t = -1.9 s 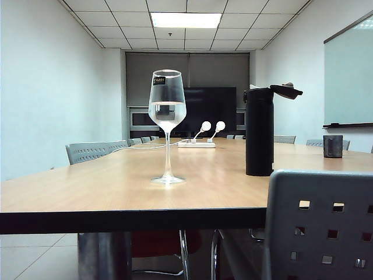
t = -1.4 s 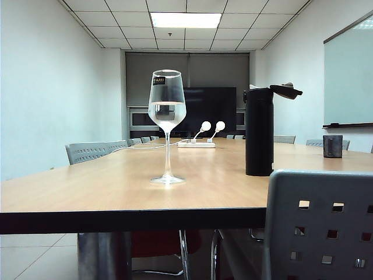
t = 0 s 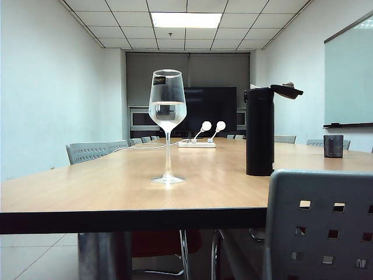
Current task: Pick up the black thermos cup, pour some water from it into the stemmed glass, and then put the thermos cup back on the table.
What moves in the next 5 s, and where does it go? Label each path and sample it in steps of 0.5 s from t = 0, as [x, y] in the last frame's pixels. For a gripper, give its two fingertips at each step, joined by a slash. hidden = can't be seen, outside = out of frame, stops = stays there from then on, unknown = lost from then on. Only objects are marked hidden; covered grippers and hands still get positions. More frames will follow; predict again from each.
black thermos cup: [260, 131] [260, 131] [260, 131] [260, 131] [260, 131] [260, 126] [259, 103] [246, 78] [234, 81] [230, 75] [224, 75]
robot's left gripper: outside [95, 20]/outside [131, 54]/[167, 34] [134, 73]/[171, 62] [136, 81]/[172, 71] [136, 81]/[172, 71] [122, 75]/[160, 68] [108, 67]/[148, 62] [94, 67]/[135, 66] [93, 68]/[134, 67] [99, 63]/[140, 60]
robot's right gripper: outside outside [261, 83]/[295, 87] [249, 114]/[280, 115] [247, 128]/[277, 128] [251, 128]/[274, 128] [242, 88]/[265, 88] [231, 75]/[253, 71] [219, 85]/[238, 76] [216, 80]/[233, 67] [212, 75]/[227, 60]

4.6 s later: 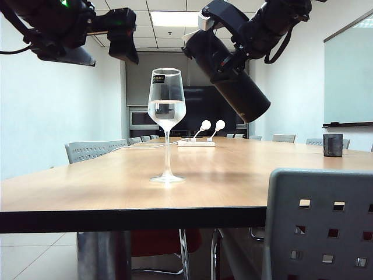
black thermos cup: [227, 75] [223, 74] [224, 75] [225, 75] [225, 71] [224, 68] [223, 62] [222, 56] [220, 54] [219, 51] [219, 50]
robot's left gripper: [96, 65]/[137, 63] [99, 63]/[140, 60] [99, 68]/[139, 66] [98, 72]/[139, 70] [97, 75]/[138, 73] [97, 75]/[138, 74] [97, 75]/[138, 74] [97, 75]/[138, 74] [96, 79]/[137, 78] stops
robot's right gripper: [213, 80]/[229, 66] [210, 73]/[225, 57] [213, 85]/[223, 66] [216, 85]/[222, 64] [216, 81]/[221, 59] [217, 81]/[219, 57] [216, 71]/[218, 46] [216, 70]/[217, 45] [214, 69]/[213, 43] [214, 67]/[213, 40] [214, 66]/[212, 39]

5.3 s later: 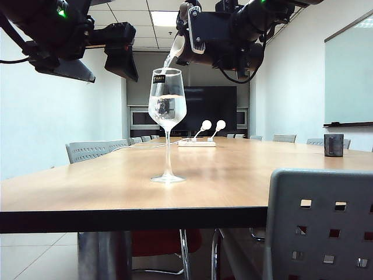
black thermos cup: [219, 50] [219, 49] [219, 48] [222, 46] [230, 50] [242, 75] [247, 97] [249, 115] [252, 129] stops
robot's right gripper: [214, 66]/[212, 39] [214, 64]/[212, 38] [214, 64]/[211, 38] [211, 59]/[217, 34] [213, 48]/[233, 35] [229, 75]/[254, 73] [233, 93]/[259, 93] [233, 111]/[259, 112] [242, 125]/[267, 126] [240, 126]/[265, 127] [236, 125]/[268, 126]

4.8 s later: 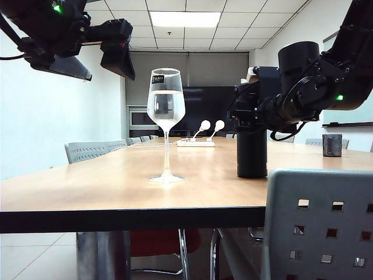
robot's left gripper: [93, 78]/[133, 77] [92, 78]/[133, 77] [69, 42]/[113, 39] outside outside outside outside/[23, 15] [7, 105]/[7, 105] [12, 139]/[12, 139] outside outside
robot's right gripper: [240, 126]/[265, 127] [235, 122]/[269, 123] [259, 101]/[299, 103] outside outside outside outside outside outside outside outside

